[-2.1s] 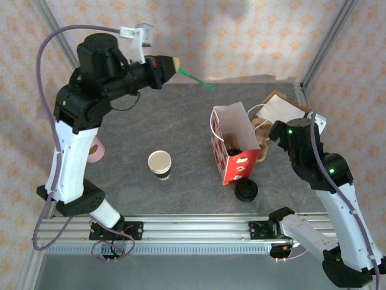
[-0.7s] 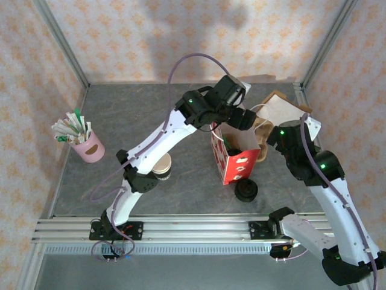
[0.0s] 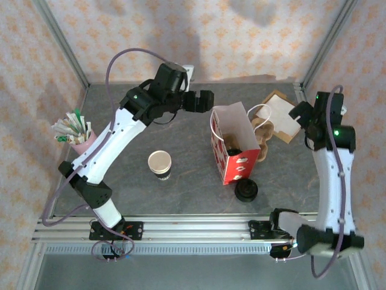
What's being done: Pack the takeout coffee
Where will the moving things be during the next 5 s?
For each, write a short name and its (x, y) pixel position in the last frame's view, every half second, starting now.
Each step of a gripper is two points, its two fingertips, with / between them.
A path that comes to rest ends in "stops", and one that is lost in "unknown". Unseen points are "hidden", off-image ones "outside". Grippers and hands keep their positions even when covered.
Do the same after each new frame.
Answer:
white napkin: (282, 115) (282, 115) (282, 115) (282, 115) (282, 115) (281, 115) (281, 115) (282, 115) (283, 115) (285, 112) (287, 107)
robot's left gripper: (186, 96)/(210, 98) (178, 124)/(199, 122) (179, 128)/(199, 125) (179, 127)/(199, 125) (180, 127)/(200, 125) (179, 128)/(200, 126) stops
robot's right gripper: (299, 113)/(318, 131) (283, 112)/(296, 121) (278, 106)/(291, 114) (273, 114)/(286, 120) (273, 118)/(281, 122) (275, 117)/(281, 120) (276, 116)/(282, 119) (276, 119)/(283, 122) (279, 117)/(280, 118) (284, 110)/(284, 110) (285, 107)/(285, 107)

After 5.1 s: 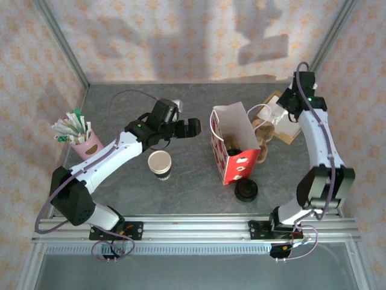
white napkin: (287, 106) (298, 92) (267, 107) (234, 119) (227, 124) (235, 125) (239, 128) (239, 133) (236, 138) stops
robot's left gripper: (177, 128)/(198, 126) (173, 131)/(194, 130) (167, 133)/(188, 132) (166, 133)/(187, 131) (166, 134)/(187, 132) (167, 135)/(188, 133) (168, 134)/(189, 132) (169, 133)/(190, 132) (172, 134)/(193, 133) (180, 134)/(201, 135) (153, 130)/(174, 130)
robot's right gripper: (290, 102)/(290, 102) (298, 90)/(298, 90) (272, 96)/(272, 96) (232, 112)/(232, 112) (235, 115)/(235, 115) (242, 117)/(242, 117) (247, 120)/(247, 120) (243, 127)/(243, 127) (233, 134)/(234, 134) (233, 122)/(241, 122) (254, 119)/(280, 121)

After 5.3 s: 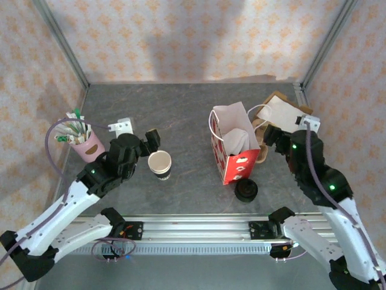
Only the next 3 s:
robot's left gripper: (129, 136)/(153, 131) (108, 144)/(131, 135) (101, 142)/(122, 134) (96, 144)/(117, 135) (105, 140)/(126, 133) (112, 135)/(133, 131) (112, 136)/(133, 132)
robot's right gripper: (273, 126)/(300, 133) (287, 144)/(308, 158) (289, 145)/(306, 160) (281, 139)/(299, 151) (275, 133)/(294, 144) (268, 128)/(288, 136) (268, 130)/(287, 138)

